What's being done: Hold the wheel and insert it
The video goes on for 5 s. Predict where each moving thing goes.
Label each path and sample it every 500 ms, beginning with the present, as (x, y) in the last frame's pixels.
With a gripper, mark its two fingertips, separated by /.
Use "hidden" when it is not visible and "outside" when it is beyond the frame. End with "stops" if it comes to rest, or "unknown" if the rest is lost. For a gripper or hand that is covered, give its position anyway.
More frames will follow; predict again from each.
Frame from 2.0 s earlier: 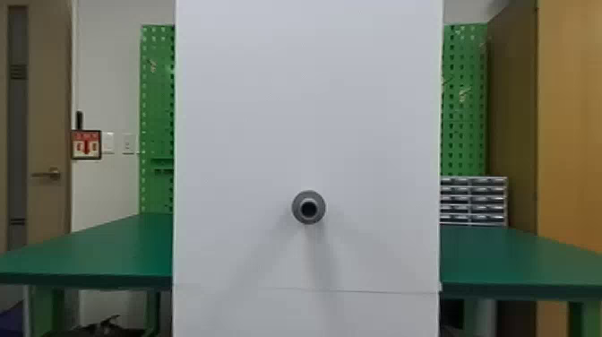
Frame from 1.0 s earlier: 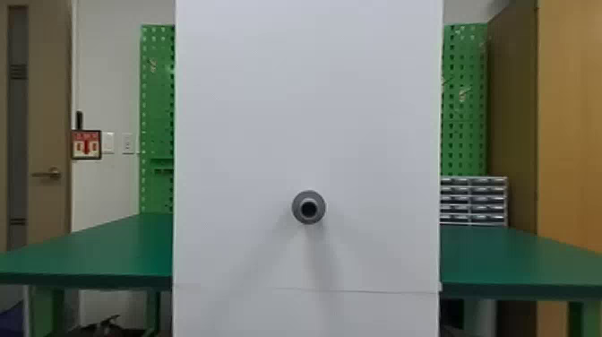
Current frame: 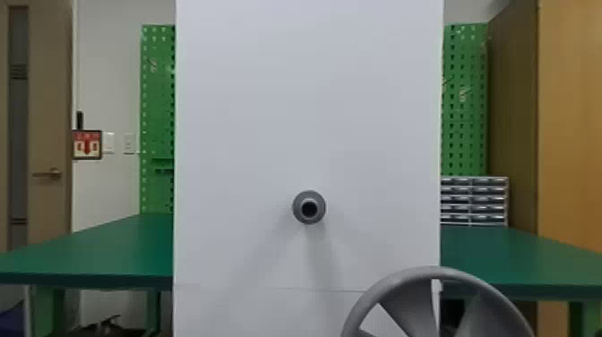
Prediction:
gray five-spoke wheel: (437, 325) (436, 315) (431, 286) (432, 238) (430, 210) (428, 205) (424, 206) (415, 210) (397, 208) (378, 207) (359, 208)
robot's right gripper: outside (515, 331)/(523, 332) (508, 287)/(516, 288) (509, 236)/(517, 236) (506, 210)/(514, 210) (504, 205)/(512, 205) (503, 205)/(510, 205) (491, 208)/(499, 208) (479, 207)/(486, 207) (454, 206)/(462, 206) (435, 207)/(442, 207)

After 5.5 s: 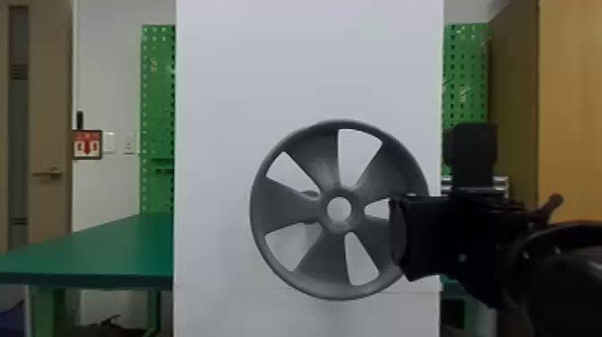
gray five-spoke wheel: (340, 209) (318, 213) (302, 216) (305, 212) (309, 210) (309, 209) stops
robot's right gripper: (417, 206)/(424, 206) (396, 208)/(403, 208) (381, 210)/(388, 210) (385, 209)/(392, 209) (388, 207)/(395, 207) (388, 206)/(395, 206) (388, 206)/(394, 207) (385, 207)/(392, 207) stops

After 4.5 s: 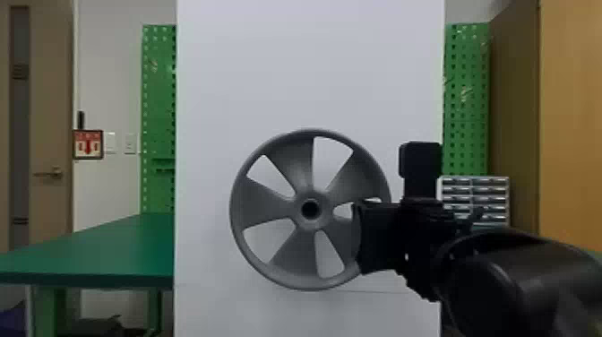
robot's right gripper: (381, 208)/(388, 208) (383, 207)/(389, 207) (380, 210)/(386, 210) (380, 210)/(386, 210) (380, 208)/(385, 208) (383, 209)/(389, 209) (388, 207)/(394, 208) (391, 203)/(397, 204) (391, 203)/(397, 204) (377, 204)/(409, 207) (365, 205)/(418, 210)

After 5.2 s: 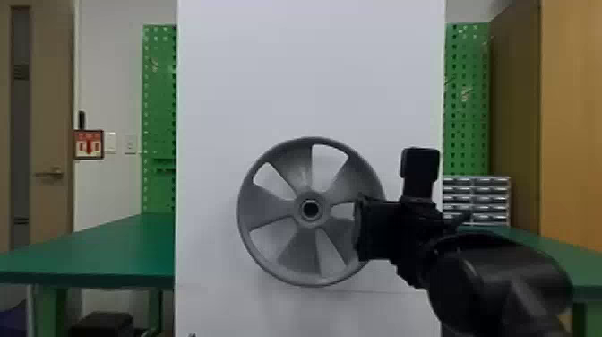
robot's left gripper: (162, 331)/(201, 333) (161, 332)/(200, 335) (160, 326)/(199, 328) (161, 322)/(200, 324) (163, 316)/(202, 318) stops
robot's right gripper: (364, 205)/(417, 210) (354, 201)/(408, 206) (338, 226)/(394, 228) (344, 274)/(404, 270) outside/(443, 335) outside outside outside outside outside outside

